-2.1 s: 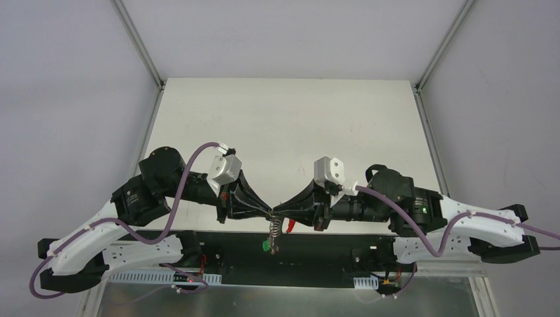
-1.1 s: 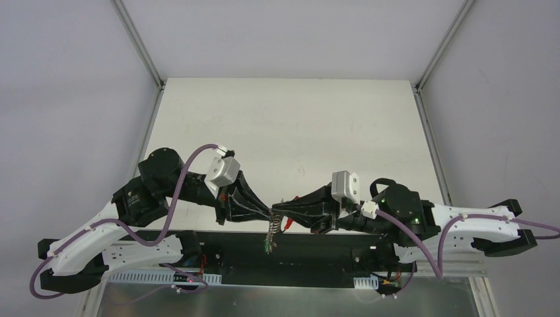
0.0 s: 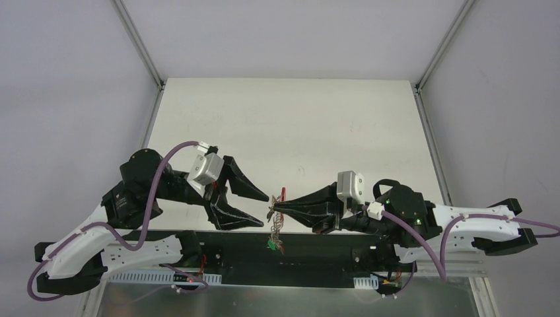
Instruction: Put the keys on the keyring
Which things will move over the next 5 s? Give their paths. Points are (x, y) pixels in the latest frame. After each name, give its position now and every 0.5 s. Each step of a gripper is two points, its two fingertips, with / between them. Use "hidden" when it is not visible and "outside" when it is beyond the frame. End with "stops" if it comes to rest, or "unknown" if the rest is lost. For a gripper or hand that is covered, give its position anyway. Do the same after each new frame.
metal keyring holder with red handle: (278, 216) (277, 217) (279, 219) (282, 213) (281, 220) (279, 224) (273, 234) (270, 237) stops
key with green tag: (272, 245) (273, 248) (269, 250) (270, 232) (270, 237) (267, 246) (259, 254) stops
key with red tag: (281, 249) (278, 246) (275, 251) (276, 228) (283, 229) (274, 247) (265, 260) stops
robot's left gripper: (270, 200)/(265, 222) (274, 201)/(271, 215) (278, 203)/(275, 214) (277, 210)/(276, 211) (281, 211)/(281, 213) (277, 219)/(277, 220) (270, 229)/(270, 230) stops
robot's right gripper: (274, 205)/(274, 205) (273, 205)/(273, 205) (272, 205)/(272, 205) (273, 204)/(273, 204) (285, 207)/(286, 197) (302, 212)/(307, 190) (288, 216)/(292, 201) (276, 225)/(278, 214) (271, 229)/(272, 217) (268, 226)/(268, 220) (267, 224)/(267, 223)

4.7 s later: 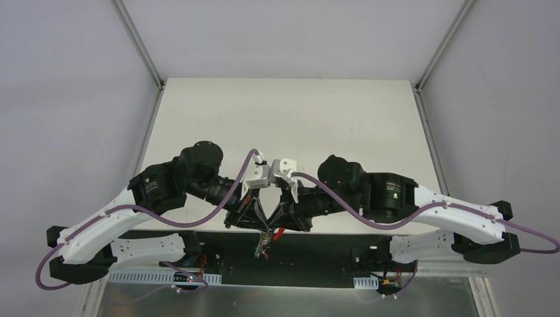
metal keyring holder with red handle: (270, 236) (268, 236) (265, 231) (262, 223) (250, 195) (242, 178) (244, 179) (246, 179) (248, 179) (252, 185) (253, 188)
key with yellow tag: hidden hidden (255, 219) (251, 207) (239, 187) (234, 174) (237, 168) (239, 163) (240, 169) stops
key with green tag: (258, 252) (263, 258) (267, 258) (260, 249) (257, 221) (254, 205) (246, 207) (243, 210) (258, 213) (247, 216) (244, 219)
key with red tag: (266, 256) (267, 259) (271, 258) (268, 251) (259, 223) (253, 207) (249, 212) (249, 213) (262, 210) (257, 220) (255, 223)
robot's left gripper: (270, 227)/(270, 228) (268, 227)/(267, 230) (254, 208)/(251, 224) (250, 201)/(247, 219) (239, 193)/(237, 213) (227, 183)/(228, 203) (215, 166)/(220, 185) (227, 156)/(235, 185) (240, 169)/(242, 177) (241, 173)/(241, 174) (241, 175)/(241, 177)
robot's right gripper: (268, 224)/(268, 222) (266, 224)/(266, 224) (263, 227)/(263, 227) (263, 205)/(264, 205) (242, 177)/(242, 177) (235, 155)/(235, 154) (233, 162)/(233, 162) (245, 163)/(245, 163) stops

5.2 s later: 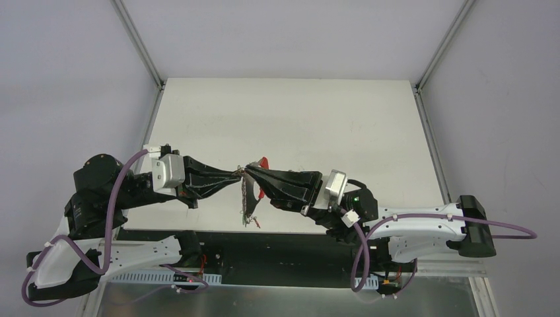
metal keyring holder with red handle: (253, 188) (251, 185) (252, 185) (250, 186) (258, 198) (261, 206) (257, 197) stops
key with yellow tag: (240, 173) (240, 175) (240, 177) (241, 179) (253, 185) (248, 196) (249, 198) (254, 197) (250, 195) (251, 192) (254, 191)
key with green tag: (245, 221) (245, 216) (243, 215) (245, 221) (251, 226) (270, 232) (268, 215) (279, 212) (265, 218) (261, 222) (265, 226)
key with red tag: (255, 222) (252, 215) (249, 217) (251, 224) (271, 226) (278, 231) (260, 219) (272, 213) (268, 218) (265, 221) (268, 228)
robot's left gripper: (242, 176)/(242, 178) (241, 177)/(242, 178) (241, 180)/(241, 181) (242, 181)/(242, 182) (252, 188)/(252, 189) (250, 189)/(250, 190) (257, 184)/(257, 186) (260, 183)/(260, 184) (259, 184)/(259, 185) stops
robot's right gripper: (248, 165)/(248, 165) (248, 165)/(248, 165) (250, 165)/(250, 165) (250, 165)/(250, 165) (258, 162)/(258, 162) (273, 155)/(273, 155) (281, 161)/(291, 150) (283, 192)/(298, 170) (283, 215)/(295, 182) (261, 217)/(272, 184) (248, 205)/(263, 175)

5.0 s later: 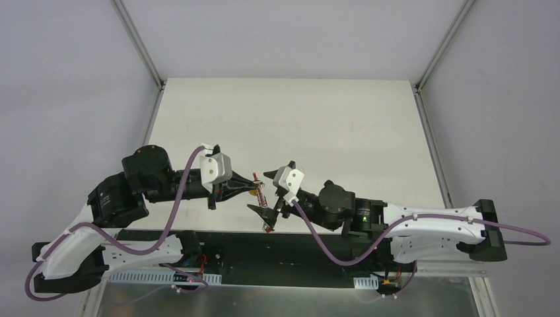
metal keyring holder with red handle: (262, 198) (258, 184) (270, 176) (293, 152) (314, 140) (310, 156) (295, 163) (282, 167) stops
key with yellow tag: (254, 191) (249, 196) (265, 182) (285, 152) (307, 132) (305, 142) (294, 147) stops
key with green tag: (265, 227) (276, 209) (283, 202) (300, 178) (317, 167) (311, 175) (294, 178) (278, 177) stops
key with red tag: (269, 229) hidden hidden hidden hidden (316, 177) (298, 182) (288, 184) stops
robot's left gripper: (256, 185)/(256, 186) (252, 187)/(253, 188) (248, 168)/(254, 188) (244, 155)/(254, 176) (223, 149)/(248, 174) (219, 161)/(245, 181) (217, 164)/(243, 184) (219, 165)/(244, 186) (218, 166)/(243, 186) (224, 165)/(249, 184) (233, 157)/(261, 169)
robot's right gripper: (248, 203)/(263, 174) (258, 187)/(259, 184) (272, 180)/(273, 178) (294, 153)/(296, 151) (316, 143)/(318, 143) (311, 157)/(312, 157) (294, 164)/(296, 164) (286, 162)/(295, 165) (296, 146)/(320, 152) (322, 139)/(349, 144) (333, 140)/(362, 145)

